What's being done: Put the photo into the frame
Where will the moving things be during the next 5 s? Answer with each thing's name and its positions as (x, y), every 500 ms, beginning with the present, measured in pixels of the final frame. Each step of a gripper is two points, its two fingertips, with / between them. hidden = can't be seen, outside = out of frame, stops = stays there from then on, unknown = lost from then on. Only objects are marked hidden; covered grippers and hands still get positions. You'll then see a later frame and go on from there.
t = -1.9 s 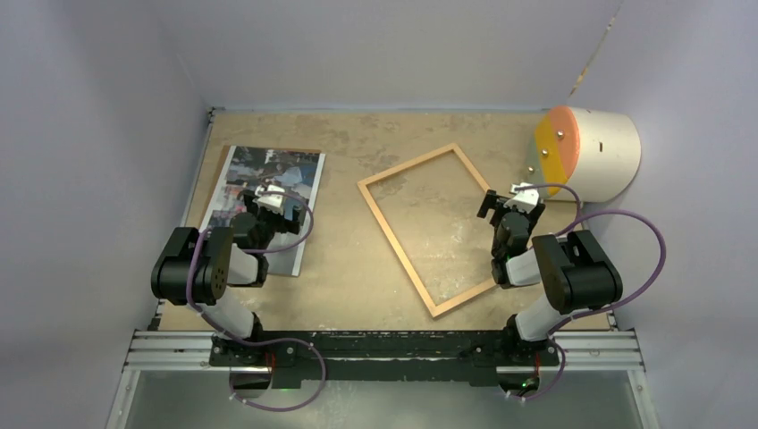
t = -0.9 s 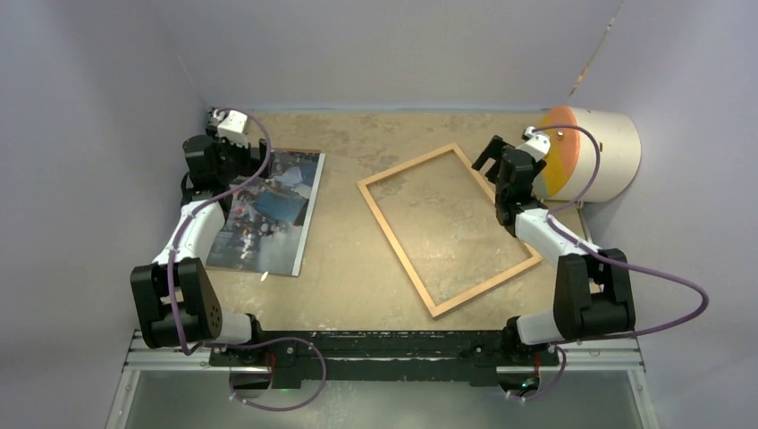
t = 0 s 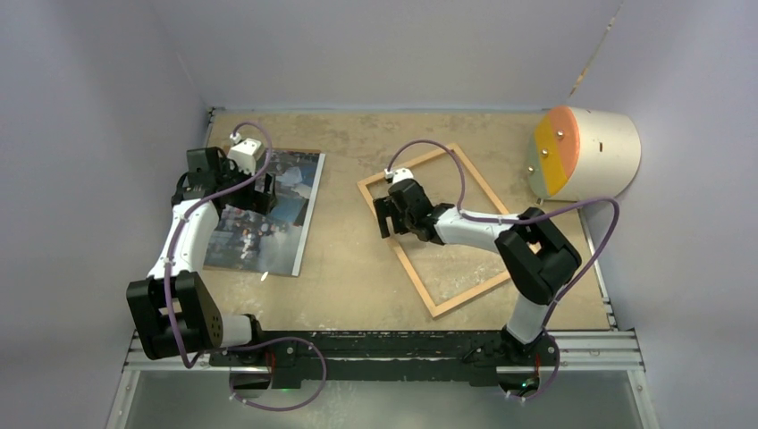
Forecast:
wooden picture frame: (448, 225) (448, 225) (413, 211) (377, 196) (343, 185) (337, 188) (339, 192) (370, 190) (382, 198) (386, 209) (387, 220)
robot's left gripper: (246, 191)/(277, 201) (251, 195)/(281, 205) (259, 193)/(289, 205) (254, 182)/(284, 191) (257, 178)/(287, 187) (253, 173)/(285, 181) (280, 133)/(311, 144) (314, 118)/(345, 132) (300, 175)/(328, 192) (293, 200)/(319, 220) (298, 198)/(321, 220)
robot's right gripper: (383, 227)/(409, 218) (388, 243)/(407, 235) (387, 243)/(392, 241) (332, 183)/(338, 183) (296, 161)/(301, 163) (312, 151)/(315, 155) (322, 146)/(323, 151) (365, 132)/(375, 151) (394, 162)/(408, 172) (416, 199)/(428, 204) (428, 217)/(445, 223)

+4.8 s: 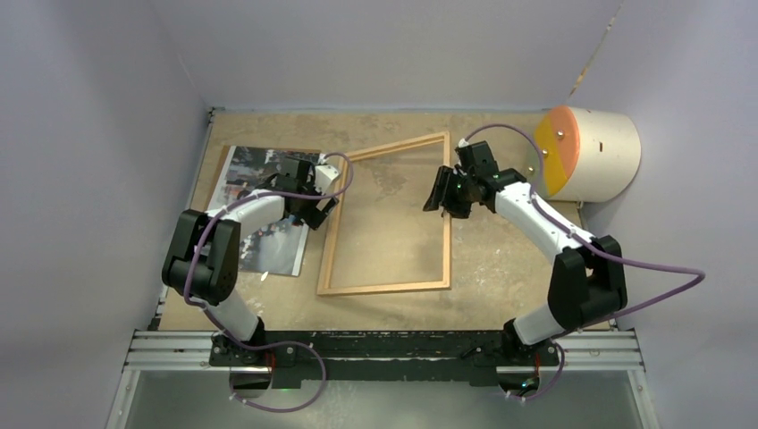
wooden picture frame: (388, 217) (385, 227) (388, 225) (392, 223) (392, 223) (395, 223) (396, 223) (396, 223) (398, 223) stops
robot's left gripper: (295, 199)/(319, 220) (299, 198)/(322, 220) (300, 197)/(323, 220) (302, 188)/(325, 210) (201, 145)/(236, 157) (166, 154)/(197, 164) (169, 168)/(197, 176) (176, 172)/(204, 181) (184, 183)/(213, 191) (188, 189)/(218, 197) (183, 183)/(213, 192)
robot's right gripper: (425, 208)/(441, 214) (430, 226)/(447, 232) (430, 213)/(451, 222) (441, 202)/(471, 213) (319, 174)/(347, 176) (302, 202)/(328, 205) (302, 201)/(328, 206) (299, 199)/(324, 206) (302, 193)/(326, 203) (314, 185)/(336, 198) (321, 176)/(343, 189)

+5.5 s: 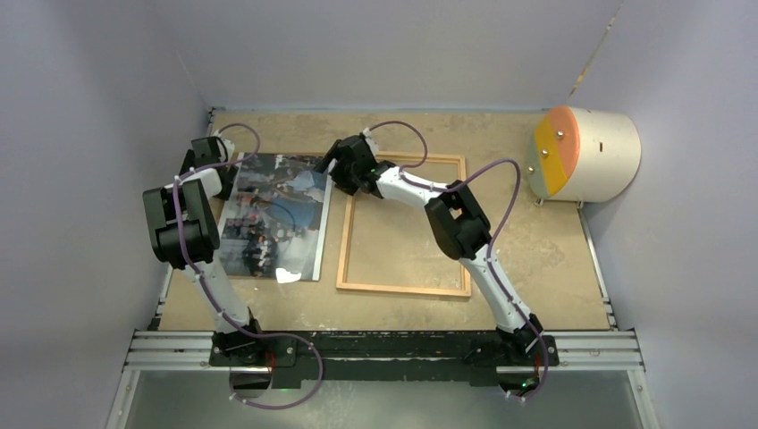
clear plastic sheet: (272, 217) (272, 217) (272, 217) (272, 217) (272, 217) (272, 217) (269, 215) (268, 214) (268, 215) (271, 216) (309, 213)
robot's right gripper: (317, 170)/(336, 185) (315, 172)/(333, 185) (312, 168)/(332, 180) (319, 171)/(341, 182) (317, 166)/(339, 177) (313, 164)/(330, 178) (305, 157)/(321, 170) (296, 156)/(318, 164) (295, 166)/(317, 171) (305, 171)/(310, 174) (329, 170)/(329, 170)

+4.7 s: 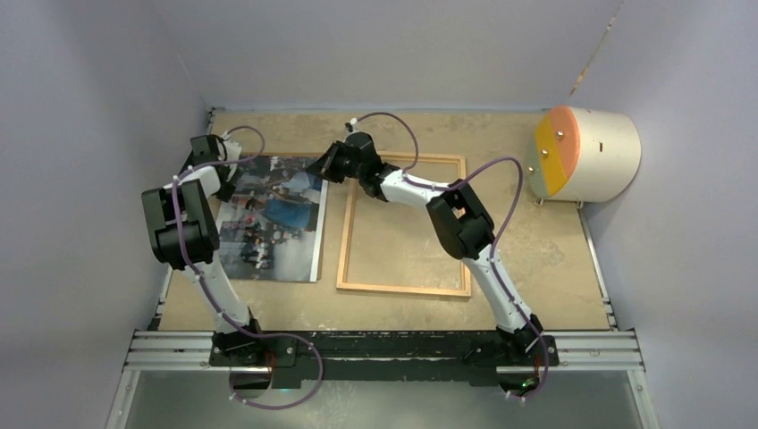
clear plastic sheet: (272, 216) (333, 211) (380, 219) (386, 220) (387, 220) (388, 220) (389, 220) (389, 220) (386, 217) (399, 221) (404, 222)
robot's left gripper: (190, 181)/(219, 196) (193, 182)/(224, 199) (247, 174)/(272, 197) (260, 181)/(283, 204) (261, 181)/(283, 204) (262, 181)/(284, 204) (263, 181)/(284, 205) (263, 180)/(284, 205) (268, 161)/(291, 186) (316, 166)/(336, 191) (306, 172)/(324, 198)
robot's right gripper: (308, 170)/(308, 170) (372, 160)/(372, 160) (421, 186)/(422, 186) (416, 190)/(441, 202) (395, 235)/(413, 250) (381, 234)/(394, 249) (382, 232)/(386, 242) (377, 222)/(377, 222) (409, 186)/(409, 186) (448, 213)/(448, 213) (450, 215)/(450, 215)

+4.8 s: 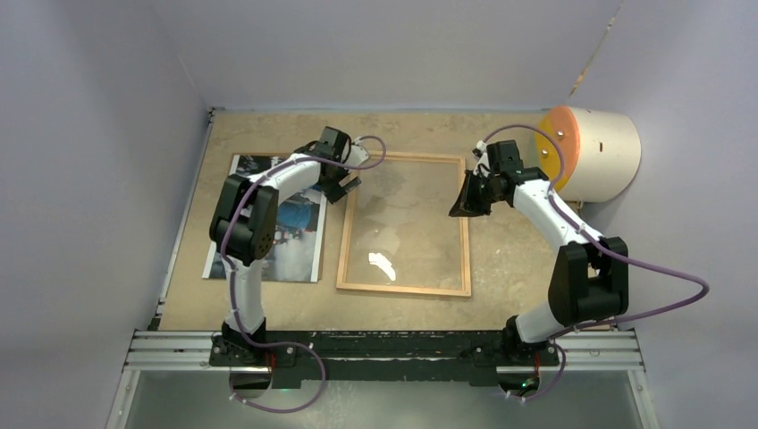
wooden picture frame: (405, 223) (405, 223) (393, 223) (387, 223) (382, 224) stops
printed photo: (270, 218) (249, 222) stops
brown backing board: (270, 216) (249, 219) stops
clear plastic sheet: (404, 222) (404, 223) (388, 222) (379, 220) (372, 218) (366, 216) (356, 209) (353, 211) (366, 223) (373, 222) (377, 223)
robot's left gripper: (313, 171)/(332, 196) (292, 175)/(310, 201) (310, 166)/(330, 191) (294, 165)/(316, 188) (277, 174)/(301, 195) (278, 179)/(302, 199) (278, 186)/(303, 204) (242, 164)/(272, 177) (261, 181)/(288, 197) (275, 183)/(300, 201) (274, 183)/(300, 201)
robot's right gripper: (451, 214)/(451, 214) (447, 216)/(447, 216) (430, 214)/(430, 214) (416, 216)/(416, 216) (402, 199)/(402, 199) (396, 193)/(396, 193) (382, 175)/(382, 175) (380, 187)/(380, 187) (398, 217)/(398, 217) (412, 220)/(412, 220) (418, 223)/(418, 223)

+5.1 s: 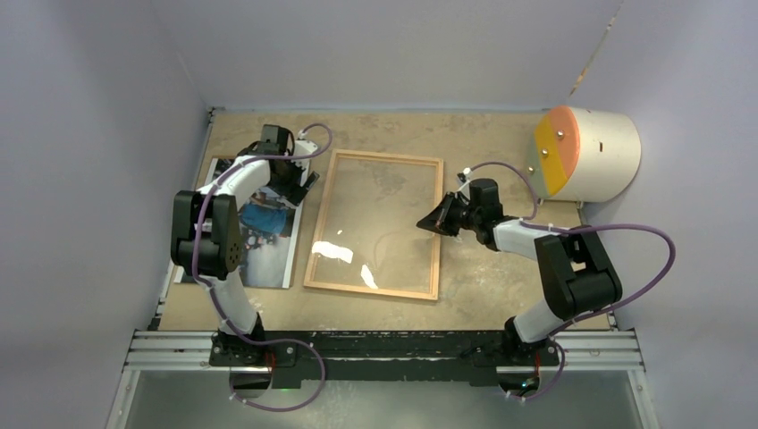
clear plastic sheet: (378, 223) (378, 223) (377, 221) (376, 220) (375, 219) (371, 216) (367, 213) (361, 209) (362, 211) (370, 216) (374, 219)
robot's left gripper: (274, 183)/(300, 202) (277, 185)/(303, 204) (283, 190)/(308, 209) (288, 188)/(312, 208) (294, 188)/(317, 208) (296, 195)/(318, 213) stops
robot's right gripper: (418, 223)/(418, 223) (421, 221)/(421, 221) (423, 220)/(423, 220) (423, 214)/(423, 214) (413, 206)/(413, 206) (404, 199)/(404, 199) (395, 188)/(395, 188) (384, 183)/(384, 183) (388, 192)/(388, 192) (407, 201)/(407, 201) (410, 215)/(410, 215)

